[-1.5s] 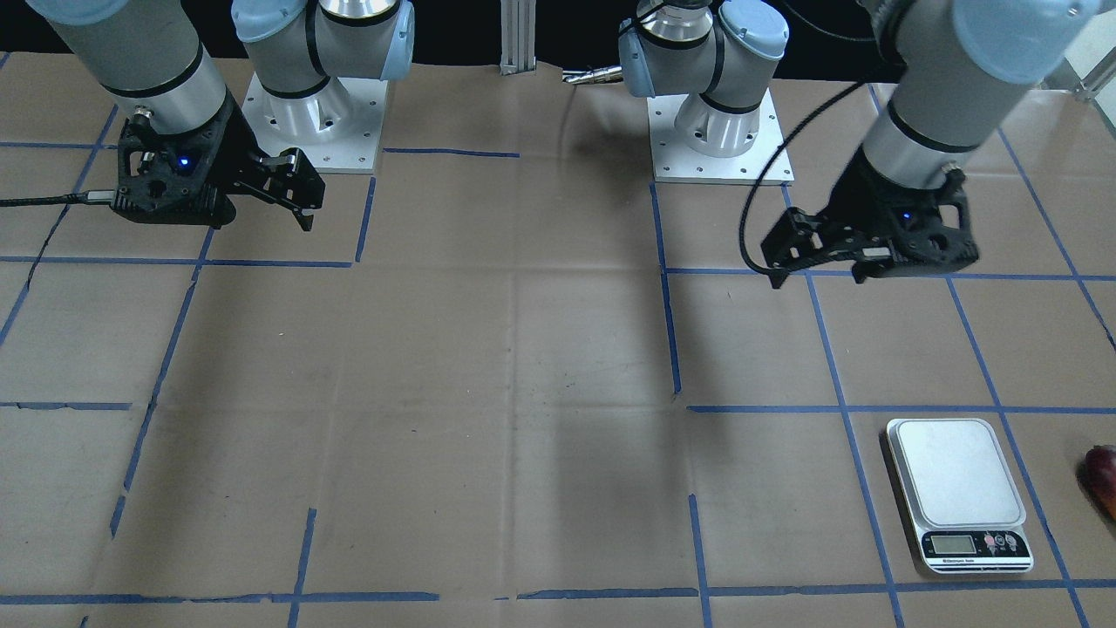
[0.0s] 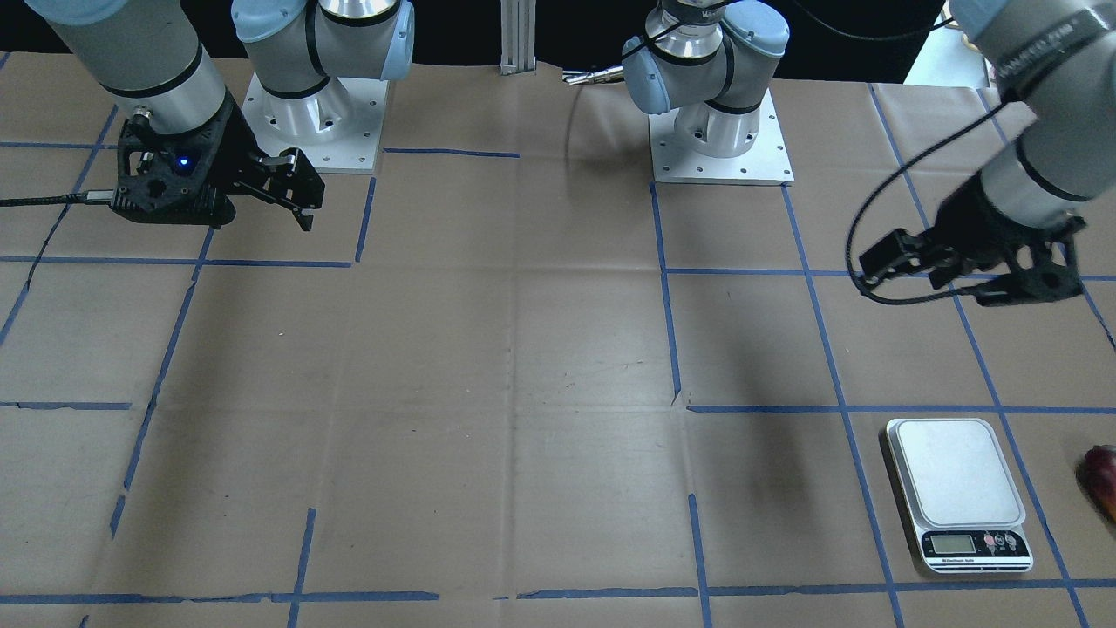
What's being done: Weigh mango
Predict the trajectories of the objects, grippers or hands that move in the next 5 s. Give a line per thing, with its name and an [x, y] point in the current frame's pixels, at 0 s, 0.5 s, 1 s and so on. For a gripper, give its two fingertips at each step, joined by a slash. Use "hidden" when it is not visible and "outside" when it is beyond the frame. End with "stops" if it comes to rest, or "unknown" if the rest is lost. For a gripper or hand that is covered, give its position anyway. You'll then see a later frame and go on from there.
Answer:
red-yellow mango: [1113, 488] [1113, 488] [1113, 488] [1113, 488] [1109, 482] [1096, 472] [1027, 470] [972, 472] stops
right gripper: [867, 291]/[861, 263] outside outside outside outside [1060, 476]/[1067, 457] [996, 476]/[1002, 457] [952, 477]/[956, 458] [947, 452]/[948, 431] [865, 359]/[862, 331] [803, 293]/[797, 260]

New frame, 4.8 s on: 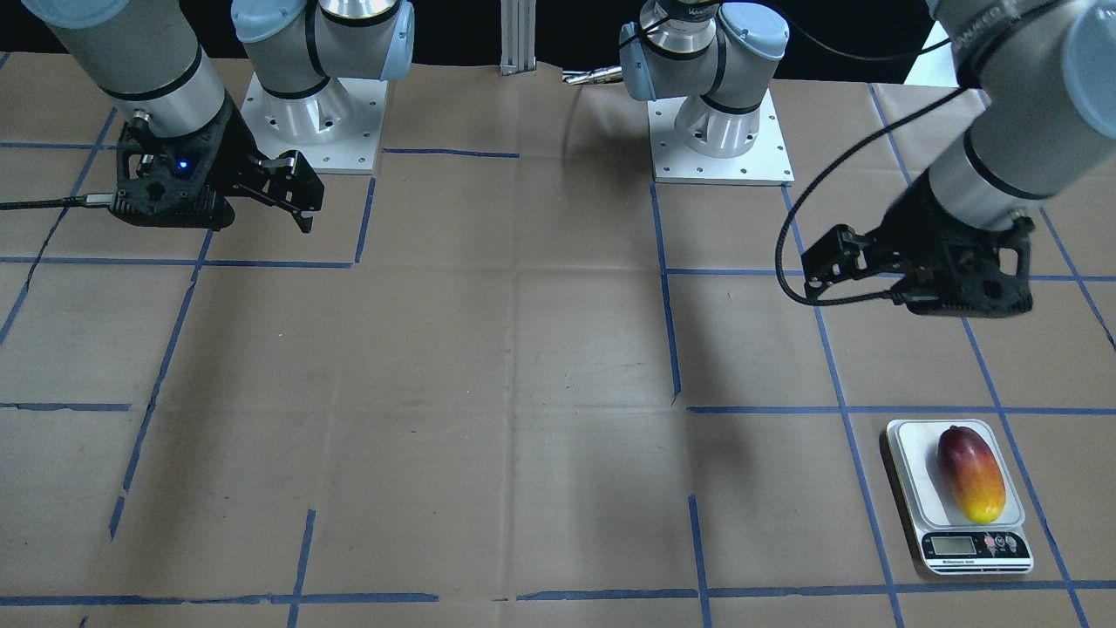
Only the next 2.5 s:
right gripper: [811, 298]/[806, 265] [789, 283]/[781, 250] [767, 267]/[756, 234] [747, 259]/[735, 225] [728, 256]/[716, 222] [715, 255]/[703, 220]

